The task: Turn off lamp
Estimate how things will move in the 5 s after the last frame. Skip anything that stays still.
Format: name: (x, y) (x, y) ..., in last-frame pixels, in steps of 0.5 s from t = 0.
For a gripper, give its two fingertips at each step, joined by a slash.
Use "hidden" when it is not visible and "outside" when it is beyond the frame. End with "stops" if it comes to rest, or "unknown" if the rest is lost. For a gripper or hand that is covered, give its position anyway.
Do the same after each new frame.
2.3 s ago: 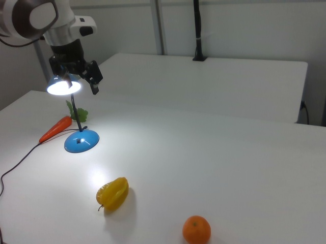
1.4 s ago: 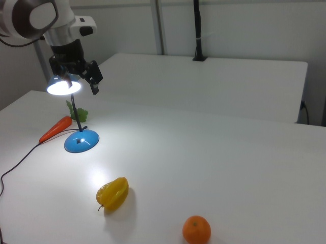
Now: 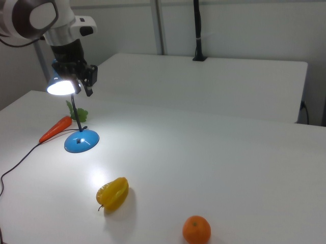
gripper: (97, 94)/(86, 92) (92, 94)/(91, 94) (90, 95)/(90, 94) (86, 104)/(86, 104) (83, 124)/(83, 124) (87, 137)/(87, 137) (89, 143)/(89, 143) (92, 143)/(92, 143) (88, 141)/(88, 141) (89, 142)/(88, 142) (86, 141)/(86, 141)

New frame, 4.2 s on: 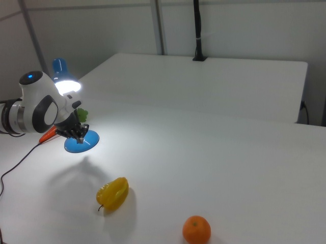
gripper: (88, 141)/(88, 141) (88, 140)/(88, 140) (85, 141)/(84, 141) (86, 139)/(86, 140) (86, 140)/(86, 140) (86, 140)/(86, 140) (86, 142)/(86, 142) (86, 143)/(86, 143) (89, 154)/(88, 154) (87, 154)/(86, 154) (89, 145)/(74, 144)

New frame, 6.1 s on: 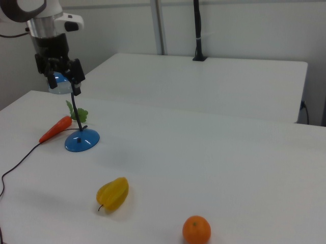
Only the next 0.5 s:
gripper: (83, 94)/(63, 88) (100, 85)/(75, 82)

